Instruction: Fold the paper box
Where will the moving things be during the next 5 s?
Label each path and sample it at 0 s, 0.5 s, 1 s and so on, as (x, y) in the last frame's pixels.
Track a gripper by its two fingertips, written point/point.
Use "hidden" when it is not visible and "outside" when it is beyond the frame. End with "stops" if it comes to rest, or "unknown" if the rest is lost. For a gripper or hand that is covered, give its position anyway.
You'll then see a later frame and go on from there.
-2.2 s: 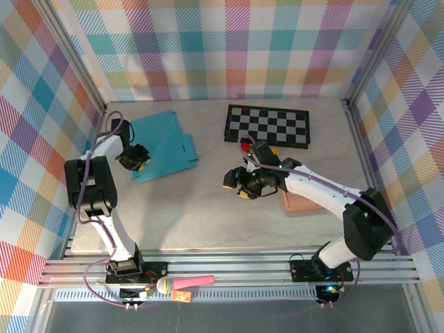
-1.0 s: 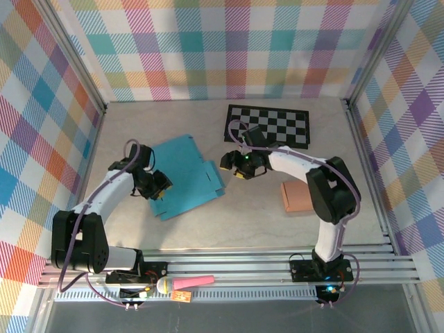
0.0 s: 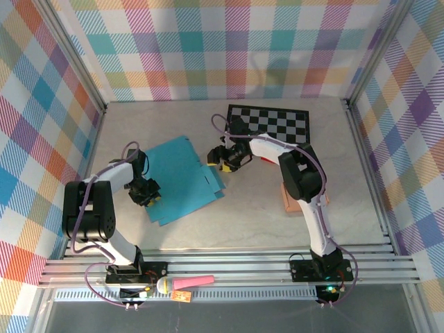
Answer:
robot's left gripper: (153, 203)/(156, 200) (153, 203)/(156, 200) (153, 202)/(157, 200) (154, 202)/(157, 200) (154, 202)/(157, 200) (154, 200)/(158, 197) (154, 189)/(162, 184) (184, 194)/(195, 200) (143, 183)/(155, 180) (147, 181)/(156, 178) (147, 181)/(156, 179)
robot's right gripper: (207, 165)/(219, 170) (221, 175)/(231, 182) (219, 180)/(223, 190) (219, 180)/(222, 191) (221, 180)/(222, 185) (220, 175)/(220, 176) (220, 173)/(220, 173) (220, 170)/(221, 171) (219, 170)/(221, 181) (217, 167)/(218, 176) (219, 166)/(219, 167)

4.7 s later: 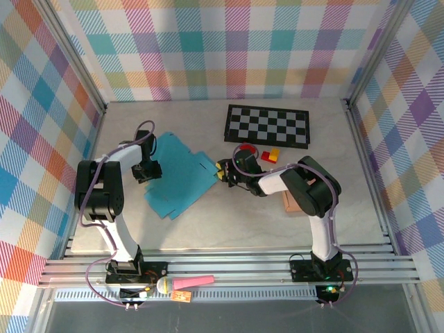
blue and white paper box: (176, 175) (177, 174) (175, 170) (184, 170) (194, 166) (196, 164) (197, 162) (194, 159) (193, 158) stops
robot's left gripper: (147, 181)/(156, 179) (147, 179)/(158, 177) (191, 165)/(204, 171) (187, 181)/(201, 192) (186, 183)/(191, 187) (193, 175)/(193, 175) (201, 165)/(201, 165) (200, 164)/(200, 164) stops
robot's right gripper: (218, 165)/(218, 171) (219, 167)/(219, 167) (219, 154)/(219, 154) (230, 156)/(230, 156) (238, 154)/(239, 154) (245, 129)/(249, 141) (227, 134)/(235, 144) (222, 134)/(226, 140) (219, 140)/(221, 142) (217, 140)/(218, 142) (215, 140)/(216, 142)

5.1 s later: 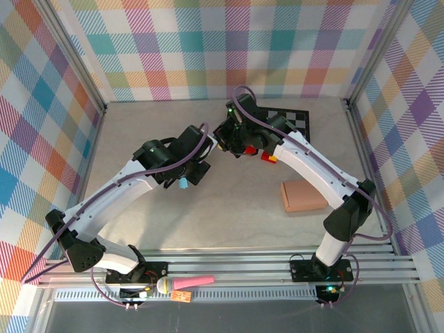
blue and white paper box: (190, 158) (201, 166) (212, 173) (217, 178) (217, 180) stops
robot's left gripper: (196, 165)/(196, 165) (188, 146)/(210, 157) (160, 146)/(171, 140) (159, 168)/(170, 163) (158, 184)/(168, 182) (167, 195)/(173, 195) (167, 198)/(173, 198) (169, 196)/(176, 196) (176, 190)/(183, 191) (181, 200)/(188, 200) (183, 197)/(189, 197)
robot's right gripper: (215, 141)/(216, 142) (218, 139)/(218, 140) (228, 130)/(229, 131) (214, 152)/(214, 153) (210, 157)/(210, 157) (208, 155)/(208, 155) (205, 158)/(205, 158) (204, 156)/(204, 156) (204, 156)/(204, 156) (207, 157)/(207, 158) (208, 158)/(208, 158)

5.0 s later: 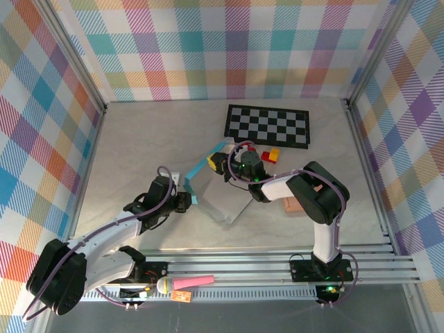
blue and white paper box: (221, 182) (222, 181) (224, 181) (224, 180) (223, 180) (223, 181) (222, 183) (223, 183) (226, 178) (229, 173) (234, 164)
robot's left gripper: (182, 197)/(189, 197) (187, 194)/(192, 195) (186, 192)/(194, 192) (187, 190)/(193, 190) (189, 188)/(195, 188) (188, 186)/(193, 186) (188, 183)/(190, 183) (188, 180)/(188, 180) (185, 159)/(185, 159) (193, 163)/(194, 163) (202, 161)/(202, 161)
robot's right gripper: (208, 158)/(208, 158) (209, 157)/(209, 157) (211, 157)/(211, 157) (211, 157)/(211, 157) (209, 157)/(209, 158) (210, 158)/(210, 158) (211, 159)/(211, 159) (209, 160)/(210, 167) (233, 124)/(242, 138) (250, 125)/(259, 134) (278, 120)/(283, 126)

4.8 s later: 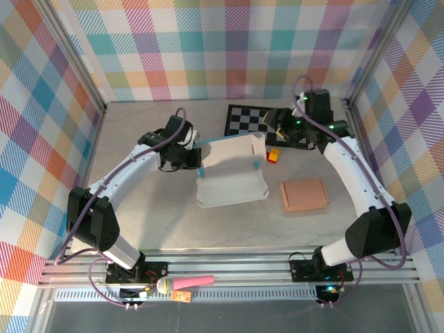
blue and white paper box: (230, 170) (238, 154) (241, 150) (243, 150) (243, 150) (243, 150) (244, 151) (246, 152) (246, 149) (251, 156) (246, 163)
robot's left gripper: (197, 164)/(198, 164) (211, 157)/(211, 157) (214, 157)/(215, 157) (215, 158)/(215, 158) (215, 158)/(215, 158) (215, 159)/(215, 159) stops
robot's right gripper: (265, 121)/(274, 129) (275, 127)/(277, 131) (274, 124)/(276, 127) (274, 127)/(277, 129) (272, 129)/(276, 130) (264, 131)/(269, 131) (260, 136)/(267, 134) (268, 135)/(269, 135) (265, 134)/(268, 133) (272, 132)/(273, 131) (268, 134)/(269, 133)

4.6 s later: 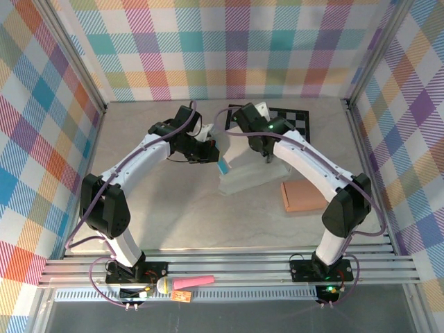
blue and white paper box: (252, 157) (245, 165) (238, 174) (234, 179) (231, 184) (231, 186) (227, 194) (225, 196) stops
robot's left gripper: (219, 161)/(219, 161) (216, 162)/(216, 162) (212, 164)/(212, 164) (205, 186)/(205, 186) (204, 179)/(207, 179) (206, 182)/(211, 181) (205, 185)/(205, 185) (201, 186)/(203, 186) (203, 191)/(203, 191) (199, 186)/(203, 186) (196, 192)/(206, 193)
robot's right gripper: (273, 132)/(273, 132) (267, 135)/(267, 134) (265, 143)/(266, 143) (259, 171)/(259, 171) (259, 178)/(259, 178) (258, 178)/(259, 178) (256, 180)/(257, 179) (255, 185)/(256, 185) stops

